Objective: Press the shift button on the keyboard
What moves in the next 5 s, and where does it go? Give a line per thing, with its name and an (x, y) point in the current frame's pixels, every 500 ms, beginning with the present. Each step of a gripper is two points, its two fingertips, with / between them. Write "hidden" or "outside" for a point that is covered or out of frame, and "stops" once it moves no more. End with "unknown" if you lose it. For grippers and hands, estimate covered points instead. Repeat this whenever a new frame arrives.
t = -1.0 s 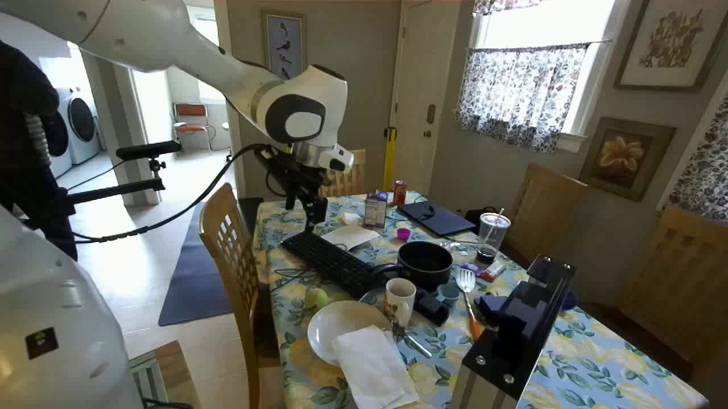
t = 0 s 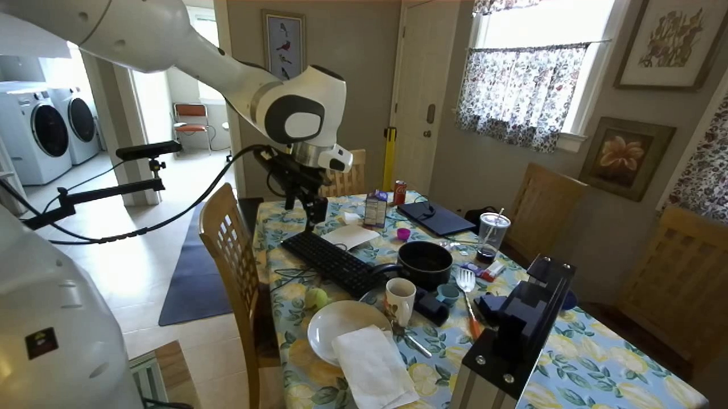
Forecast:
gripper: (310, 231)/(291, 211) (320, 234)/(301, 219) (340, 237)/(331, 232) (341, 242)/(341, 242) (342, 244)/(342, 244) (339, 250)/(339, 250) (338, 254)/(338, 254) (336, 258)/(336, 258) stops

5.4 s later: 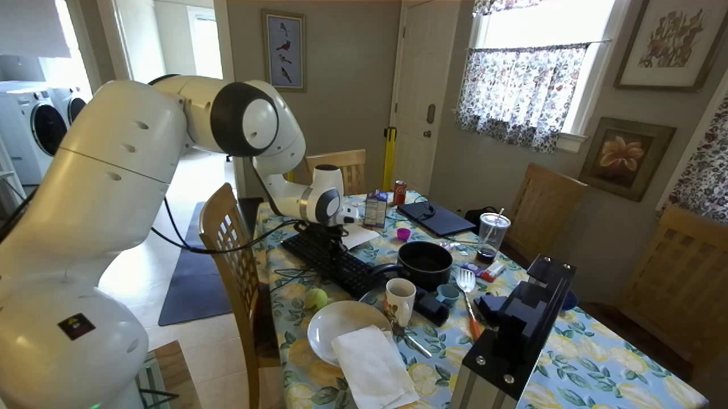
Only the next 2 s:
gripper: (334, 263)/(334, 263) (329, 263)/(329, 263) (331, 261)/(331, 261) (330, 248)/(330, 248) (324, 234)/(315, 229)

